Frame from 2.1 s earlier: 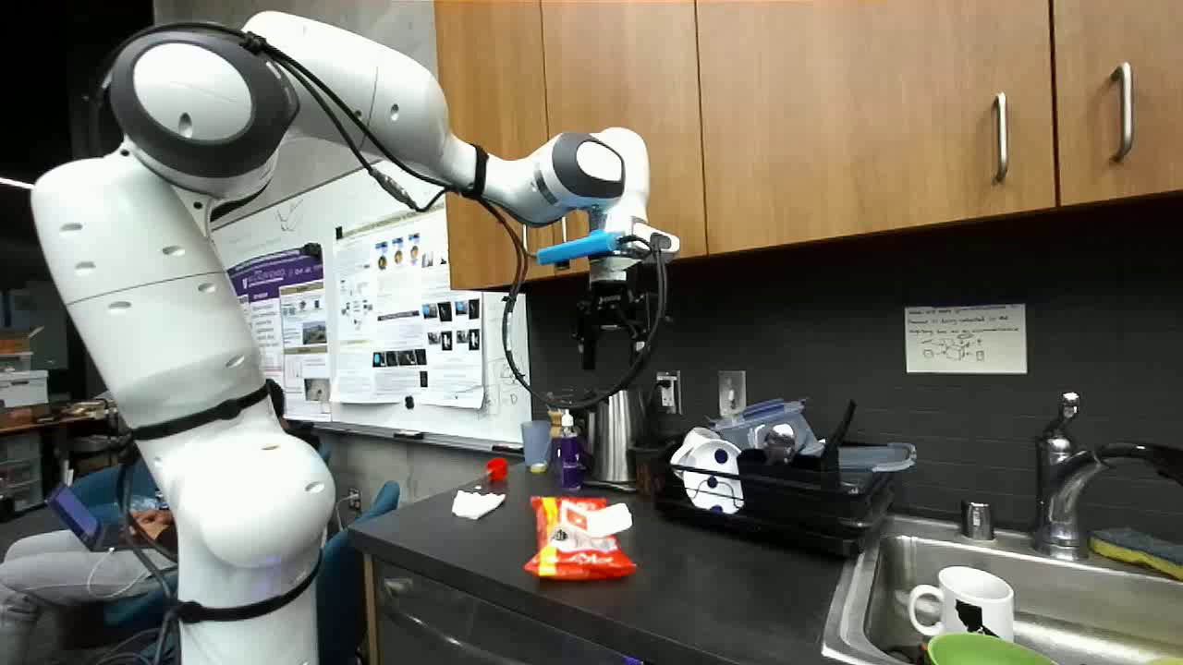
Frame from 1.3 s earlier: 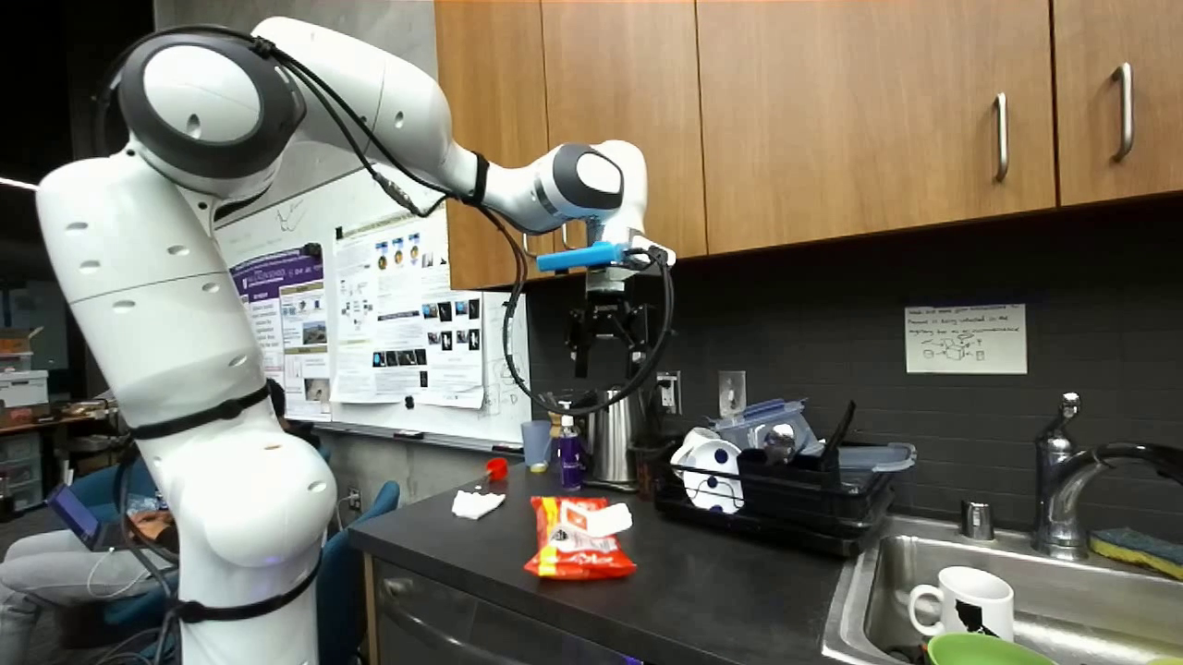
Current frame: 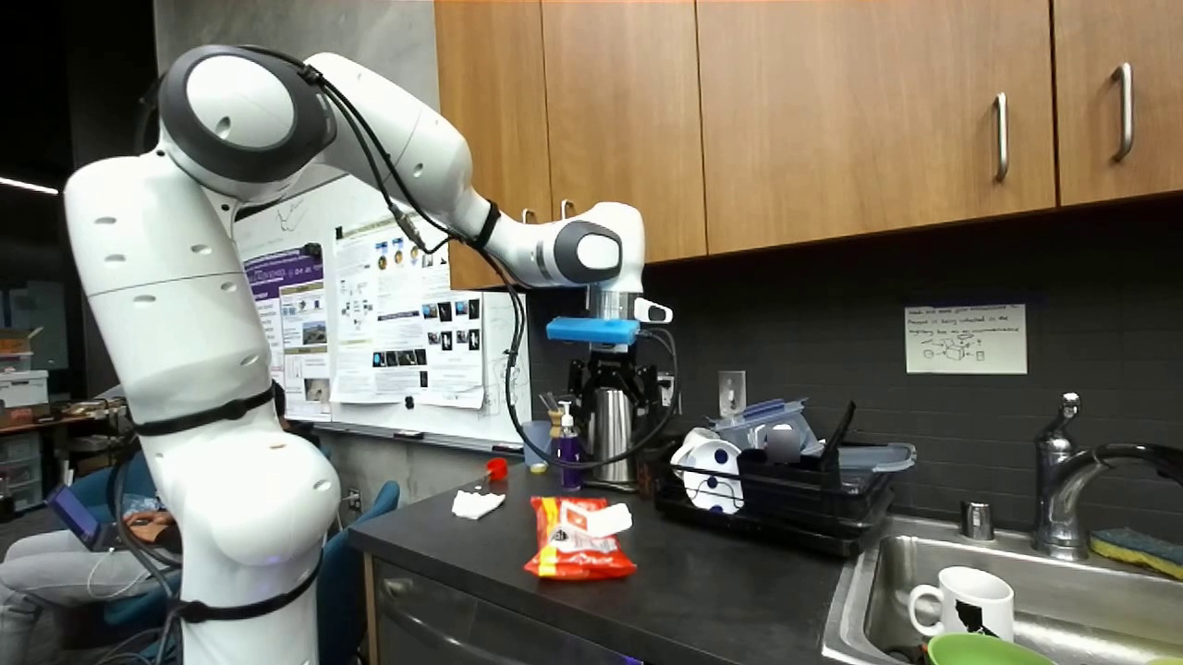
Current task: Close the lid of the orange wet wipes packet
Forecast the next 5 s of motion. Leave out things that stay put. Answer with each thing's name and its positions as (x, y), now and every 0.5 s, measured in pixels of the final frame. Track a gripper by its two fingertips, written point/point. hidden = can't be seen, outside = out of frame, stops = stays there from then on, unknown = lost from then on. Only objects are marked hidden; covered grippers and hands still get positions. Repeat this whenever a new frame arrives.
gripper: (634, 431)/(587, 423) (631, 453)/(583, 444) (640, 495)/(591, 484) (664, 509)/(616, 500) (687, 518)/(638, 512) (699, 538)/(649, 529) (691, 549)/(640, 536) (674, 548)/(625, 532) (657, 542)/(608, 524) (641, 536)/(592, 516) (646, 527)/(597, 511)

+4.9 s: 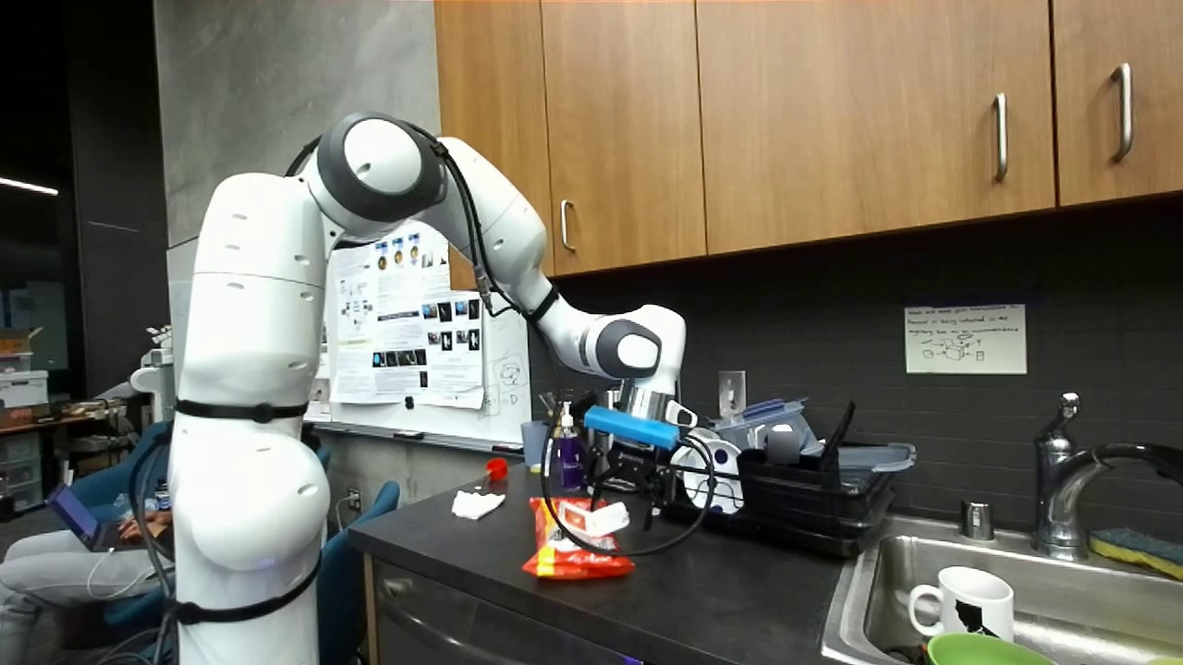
white lid of orange wet wipes packet: (606, 519) (606, 519) (606, 519) (606, 519) (606, 519) (606, 519) (604, 518) (598, 516) (591, 518) (583, 521) (577, 523)
gripper: (645, 528)/(595, 512) (659, 525)/(610, 513) (685, 524)/(635, 515) (698, 534)/(650, 525) (682, 547)/(661, 542) (651, 546)/(651, 546) (631, 550)/(631, 550) (623, 536)/(622, 536) (600, 526)/(600, 525) (580, 522)/(579, 522) (561, 521)/(560, 521)

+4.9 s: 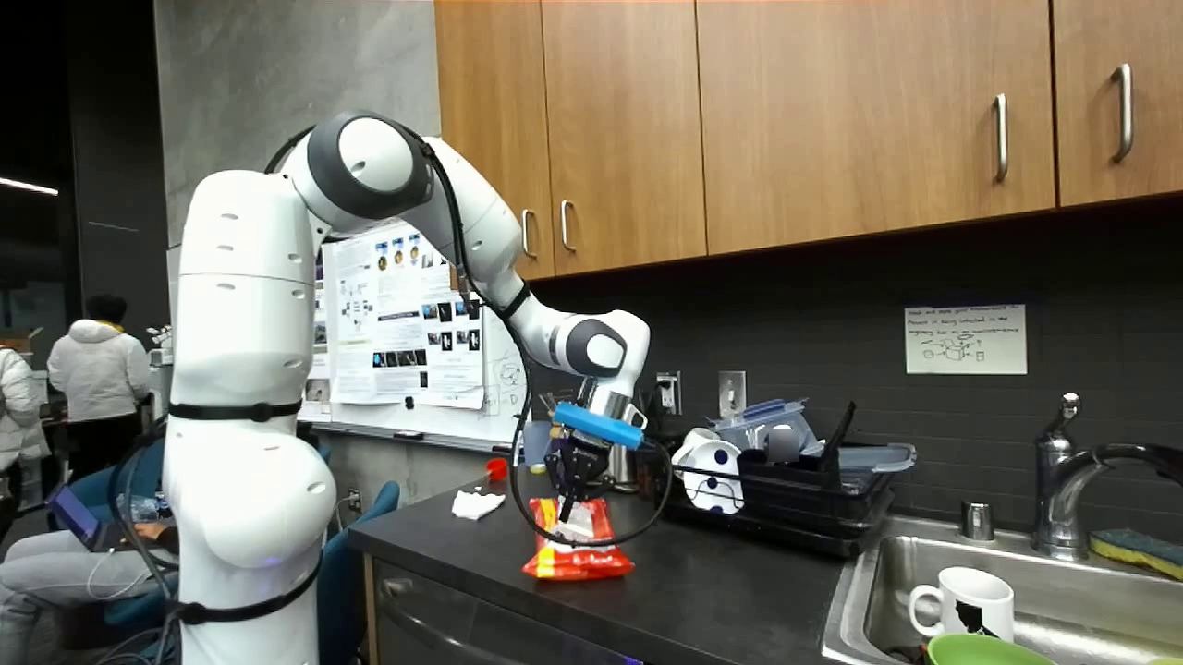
gripper: (563, 521)/(563, 520) (557, 521)/(556, 521) (560, 525)/(560, 525) (560, 531)/(559, 531) (565, 526)/(564, 526) (599, 510)/(584, 506) (597, 514)/(552, 506) (574, 495)/(522, 490) (557, 471)/(511, 470) (561, 456)/(519, 456) (569, 452)/(527, 451)

